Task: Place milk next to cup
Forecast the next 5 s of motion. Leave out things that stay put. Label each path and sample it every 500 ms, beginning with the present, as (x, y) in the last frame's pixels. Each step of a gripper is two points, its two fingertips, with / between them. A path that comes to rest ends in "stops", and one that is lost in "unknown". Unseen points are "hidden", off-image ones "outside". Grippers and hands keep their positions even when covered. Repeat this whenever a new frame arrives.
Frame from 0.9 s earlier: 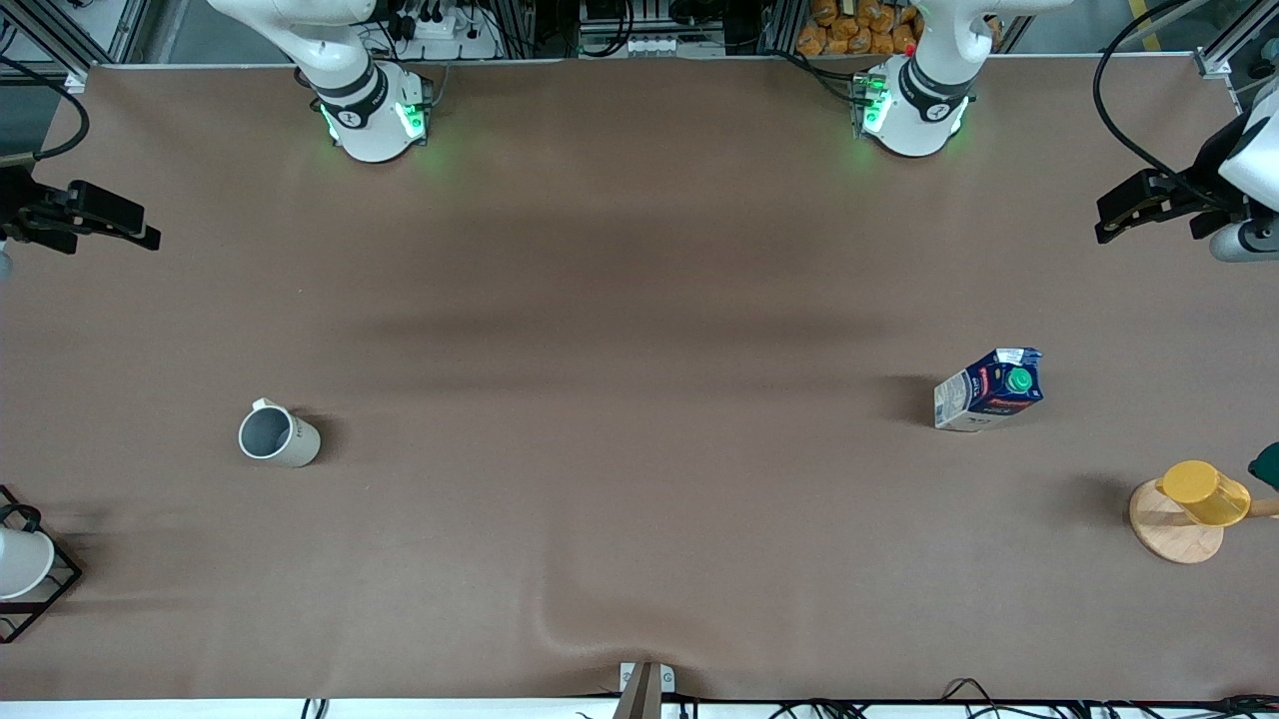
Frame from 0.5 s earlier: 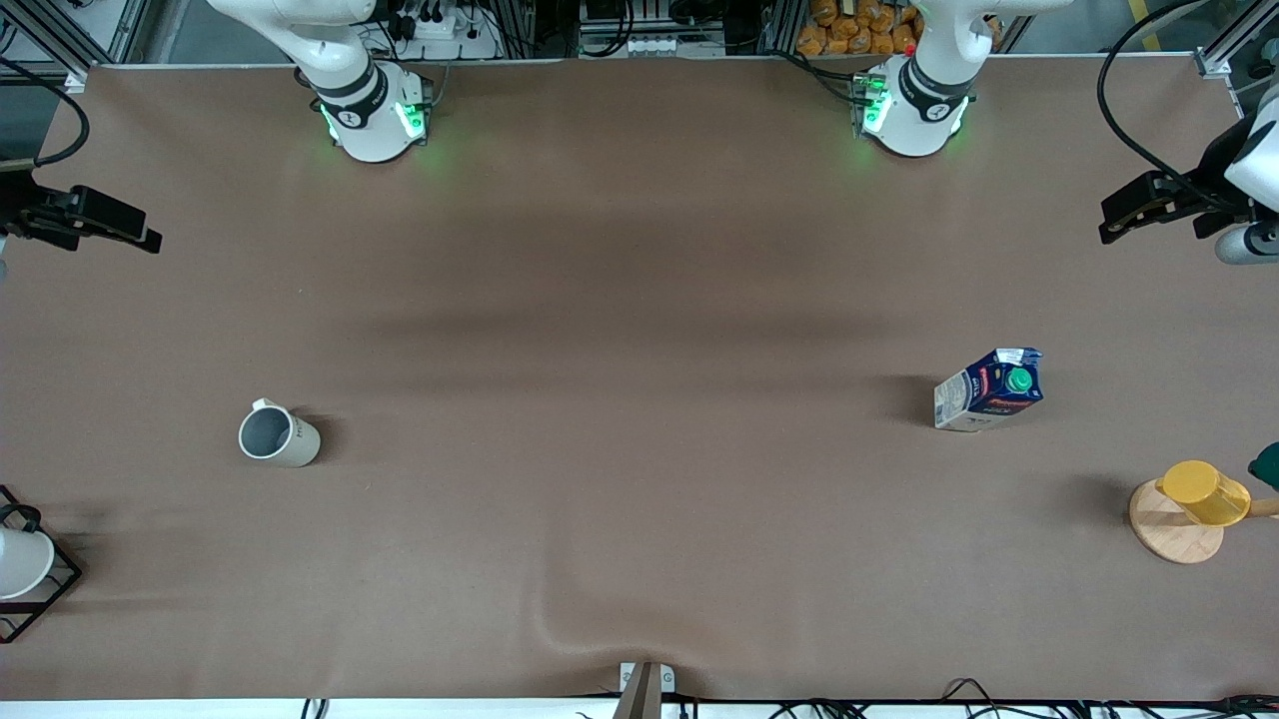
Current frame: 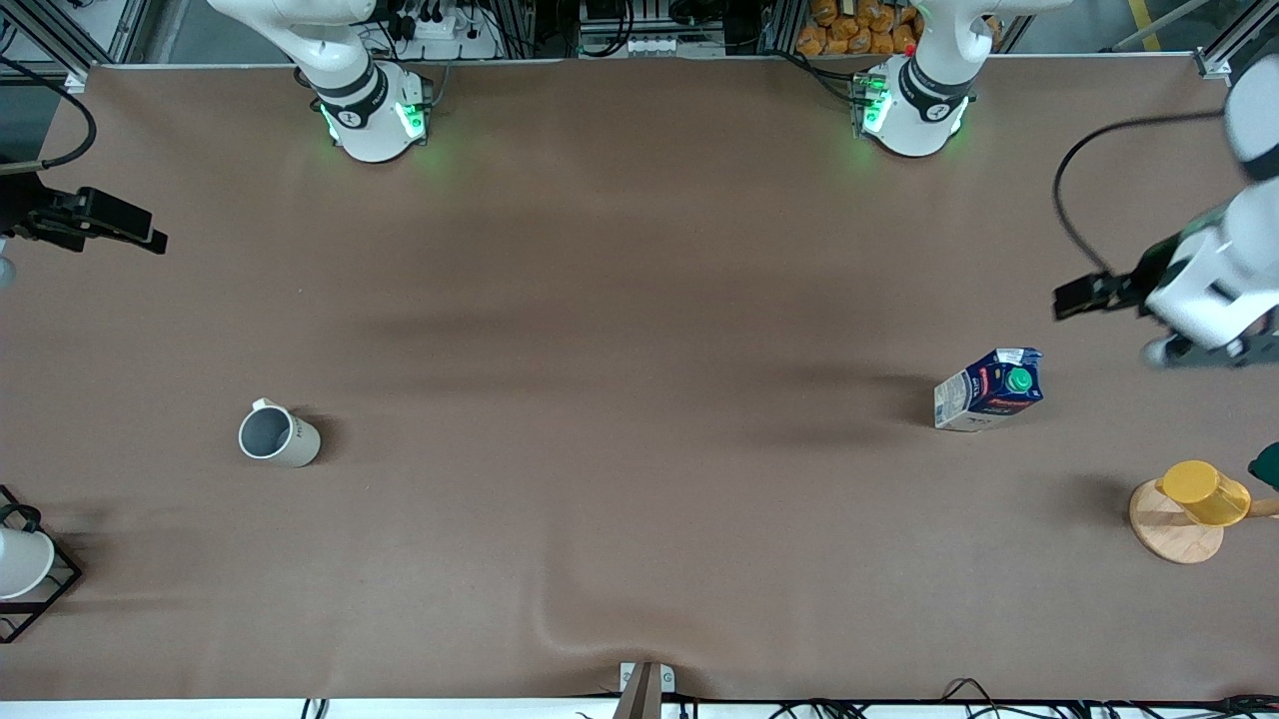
grey mug: (278, 433) (278, 433) (278, 433) (278, 433) (280, 435) (280, 435) (284, 434) (309, 419) (410, 396) (546, 379) (637, 374)
blue and white milk carton: (989, 391) (989, 391) (989, 391) (989, 391) (989, 391) (986, 393) (998, 390) (1001, 377) (998, 366) (984, 360) (968, 341)
robot's left gripper: (1058, 315)/(1133, 311) (1000, 359)/(1065, 356) (978, 380)/(1038, 377) (988, 379)/(1048, 379) (991, 379)/(1042, 379) (996, 380)/(1021, 380) (1014, 378)/(1040, 378) (1015, 364)/(1043, 366) (1014, 351)/(1042, 353) (1000, 348)/(1028, 350) (983, 327)/(1011, 330)
robot's right gripper: (87, 244)/(163, 245) (102, 269)/(174, 272) (148, 353)/(213, 358) (201, 416)/(259, 421) (206, 427)/(259, 429) (228, 431)/(263, 432) (246, 432)/(249, 432) (271, 419)/(274, 420) (377, 386)/(380, 387) (520, 365)/(522, 366) (619, 355)/(621, 356)

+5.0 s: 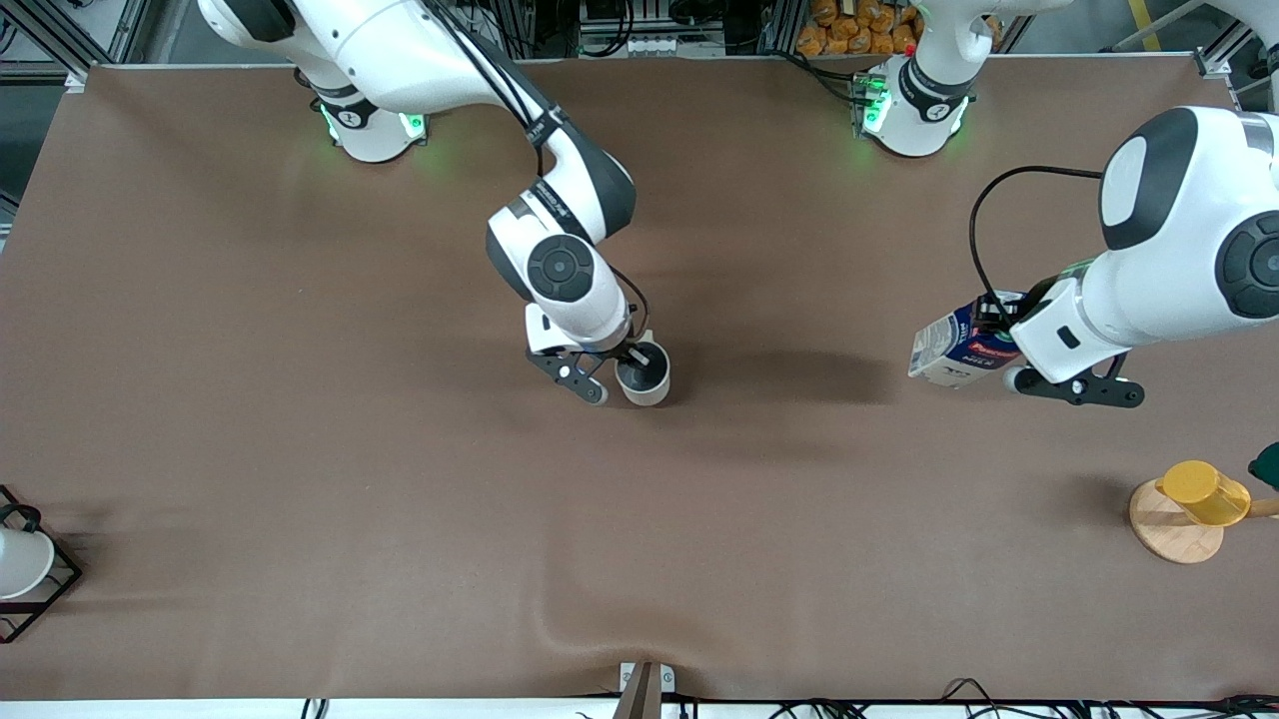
blue and white milk carton: (967, 340) (935, 325) (860, 301) (755, 296) hidden (664, 303) (658, 309) stops
robot's left gripper: (982, 325)/(1010, 329) (947, 308)/(975, 313) (868, 284)/(896, 286) (754, 275)/(780, 274) (682, 279)/(708, 280) (655, 289)/(679, 289) (651, 300)/(675, 300) (641, 307)/(681, 308) (629, 284)/(693, 282) (767, 298)/(840, 282) (962, 313)/(1040, 295)
robot's right gripper: (621, 355)/(623, 356) (624, 357)/(635, 364) (593, 337)/(638, 368) (477, 355)/(534, 382) (334, 382)/(393, 402) (220, 375)/(286, 382) (132, 384)/(198, 377) (132, 374)/(202, 364) (90, 318)/(164, 312) (73, 258)/(147, 253) (74, 258)/(153, 254)

